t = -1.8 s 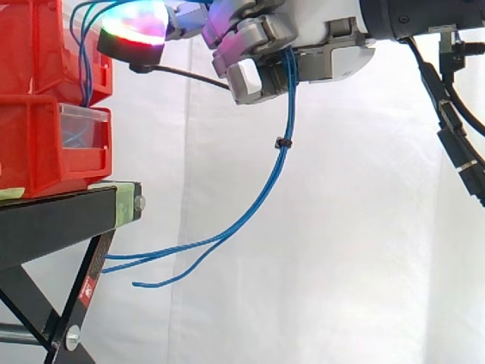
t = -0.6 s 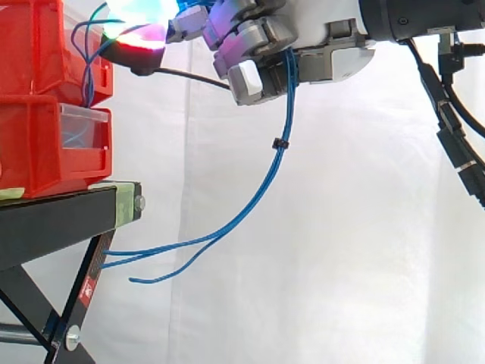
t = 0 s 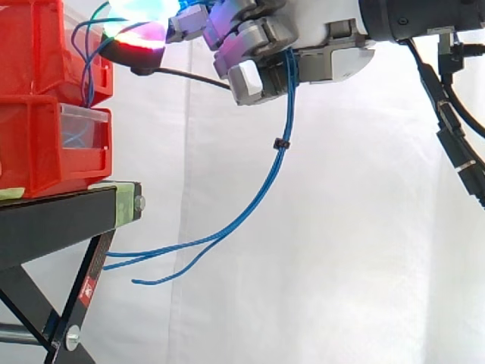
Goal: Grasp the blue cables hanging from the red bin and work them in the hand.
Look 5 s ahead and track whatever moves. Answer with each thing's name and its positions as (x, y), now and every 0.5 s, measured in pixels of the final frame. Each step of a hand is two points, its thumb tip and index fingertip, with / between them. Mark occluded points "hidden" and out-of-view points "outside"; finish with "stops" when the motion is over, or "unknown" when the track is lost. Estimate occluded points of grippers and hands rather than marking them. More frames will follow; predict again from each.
robot hand with glowing fingertips: (139, 2)/(137, 16) (138, 0)/(136, 11) (137, 0)/(136, 9) (137, 0)/(135, 9) (136, 0)/(135, 11) (139, 3)/(135, 17) (143, 7)/(136, 22) (151, 14)/(132, 17) (151, 15)/(128, 10) (140, 5)/(123, 3) (130, 0)/(120, 0)

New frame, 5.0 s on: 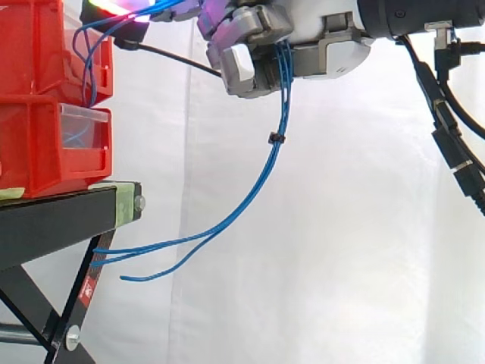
blue cable bundle: (196, 128) (195, 129) (199, 131) (202, 134) (206, 137) (208, 137) (208, 136) (209, 136) (213, 142) (217, 147) (217, 149)
robot hand with glowing fingertips: (130, 0)/(120, 0) (130, 0)/(124, 0) (132, 0)/(128, 0) (133, 0)/(129, 0) (134, 0)/(132, 2) (135, 0)/(134, 3) (135, 0)/(134, 3) (134, 0)/(132, 6) (137, 1)/(133, 14) (140, 2)/(133, 23) (137, 8)/(131, 28)

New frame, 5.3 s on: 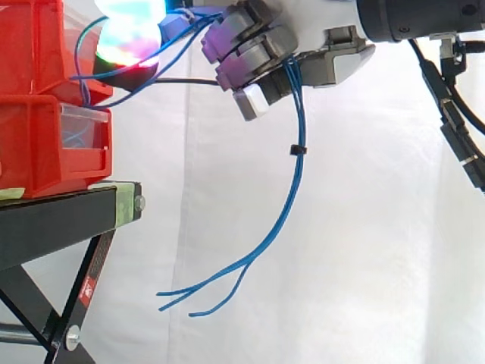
blue cable bundle: (217, 148) (217, 145) (215, 143) (216, 148) (224, 168) (224, 181) (221, 178) stops
robot hand with glowing fingertips: (133, 13)/(130, 30) (135, 8)/(130, 27) (135, 3)/(129, 23) (135, 13)/(132, 32) (141, 43)/(143, 63) (146, 59)/(148, 78) (142, 54)/(144, 73) stops

